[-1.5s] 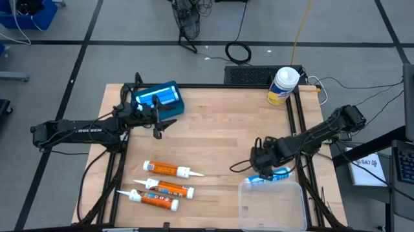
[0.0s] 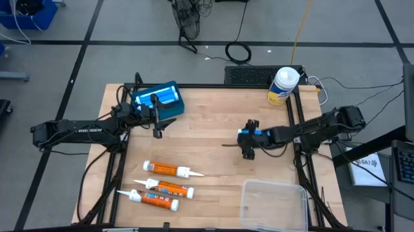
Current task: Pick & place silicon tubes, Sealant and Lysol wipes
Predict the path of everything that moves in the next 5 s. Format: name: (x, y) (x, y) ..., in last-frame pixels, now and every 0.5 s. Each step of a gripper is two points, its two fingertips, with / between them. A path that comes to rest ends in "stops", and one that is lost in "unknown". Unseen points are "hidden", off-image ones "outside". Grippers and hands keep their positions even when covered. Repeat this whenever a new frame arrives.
blue and white silicone tube: (260, 133) (260, 123) (260, 112) (260, 104) (259, 106) (259, 106) (259, 107) (259, 107) (259, 107) (259, 106) (254, 107)
robot's right gripper: (238, 144)/(241, 129) (248, 118)/(252, 106) (253, 113)/(258, 101) (246, 110)/(250, 97) (255, 104)/(260, 93) (254, 106)/(258, 95) (262, 92)/(262, 91) (279, 109)/(279, 109) (278, 115)/(278, 115) (267, 113)/(267, 113) (279, 104)/(279, 104)

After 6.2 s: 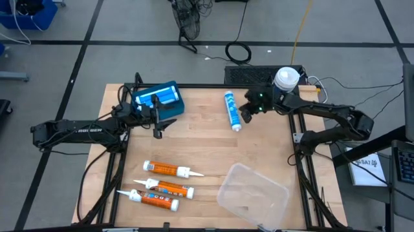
blue and white silicone tube: (232, 111) (221, 113) (214, 115) (212, 120) (210, 125) (208, 132) (207, 138) (207, 141) (206, 143) (208, 142) (213, 139)
robot's right gripper: (237, 107)/(237, 107) (213, 111)/(216, 103) (210, 119)/(218, 110) (215, 123)/(221, 114) (214, 131)/(216, 120) (213, 139)/(214, 128) (213, 145)/(213, 134) (217, 150)/(217, 138) (218, 147)/(217, 140) (222, 144)/(222, 137) (226, 144)/(226, 136)

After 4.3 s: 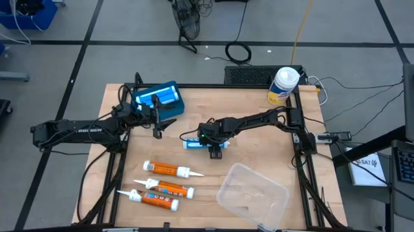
blue and white silicone tube: (206, 143) (211, 139) (217, 138) (235, 136) (238, 137) (231, 133) (223, 125) (220, 121) stops
robot's left gripper: (177, 107)/(178, 119) (177, 108)/(178, 120) (177, 108)/(178, 120) (177, 108)/(178, 119) (177, 108)/(178, 120) (177, 108)/(178, 119) (177, 107)/(177, 118) (184, 111)/(184, 123) (206, 113)/(206, 125) (218, 111)/(218, 124) (215, 111)/(216, 122)
robot's right gripper: (219, 146)/(219, 139) (224, 144)/(224, 137) (231, 144)/(231, 137) (240, 142)/(242, 135) (238, 141)/(240, 134) (231, 138)/(233, 131) (219, 129)/(220, 121) (217, 124)/(218, 115) stops

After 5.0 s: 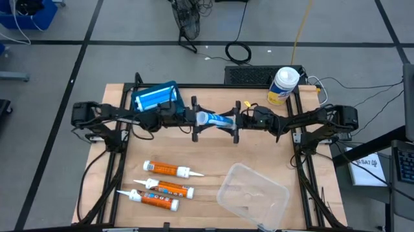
blue and white silicone tube: (217, 121) (170, 102) (157, 104) (158, 106) stops
robot's left gripper: (215, 111)/(216, 122) (168, 86)/(175, 93) (152, 96)/(159, 102) (154, 100)/(160, 107) (153, 98)/(163, 109) (158, 97)/(165, 105) (177, 95)/(180, 107) (178, 119)/(177, 129) (181, 132)/(181, 141) (170, 150)/(171, 160) (166, 166)/(168, 176)

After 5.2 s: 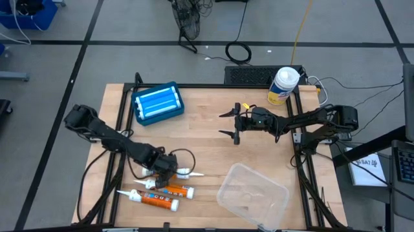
orange sealant tube with white nozzle: (169, 172) (167, 163) (165, 156) (162, 156) (161, 153) (160, 146) (159, 139) (172, 137) (183, 129) stops
robot's left gripper: (165, 166)/(166, 176) (163, 153)/(166, 163) (158, 153)/(163, 162) (157, 154)/(163, 163) (156, 150)/(160, 158) (153, 143)/(156, 151) (156, 134)/(160, 141) (172, 136)/(175, 143) (188, 126)/(188, 134) (191, 121)/(190, 129) (191, 122)/(190, 131)
robot's right gripper: (217, 129)/(218, 116) (217, 129)/(218, 116) (217, 129)/(218, 116) (217, 129)/(218, 116) (217, 129)/(218, 116) (217, 128)/(218, 115) (217, 126)/(218, 113) (217, 126)/(218, 114) (214, 125)/(216, 112) (199, 128)/(199, 115) (187, 133)/(185, 119)

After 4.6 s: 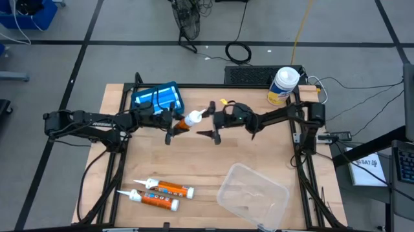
orange sealant tube with white nozzle: (183, 126) (184, 126) (185, 126) (190, 126) (209, 140) (224, 164) (232, 190) (240, 206) (249, 182) hidden hidden
clear plastic container: (253, 197) (253, 197) (253, 197) (253, 197) (253, 197) (253, 197) (253, 197) (253, 196) (252, 196) (259, 191) (266, 185)
robot's right gripper: (196, 131)/(194, 118) (186, 133)/(184, 119) (186, 131)/(184, 121) (187, 130)/(186, 121) (203, 137)/(202, 127) (225, 178)/(227, 166) (231, 183)/(237, 172) (229, 209)/(229, 197) (242, 185)/(246, 176) (258, 178)/(261, 170) (256, 177)/(258, 168)

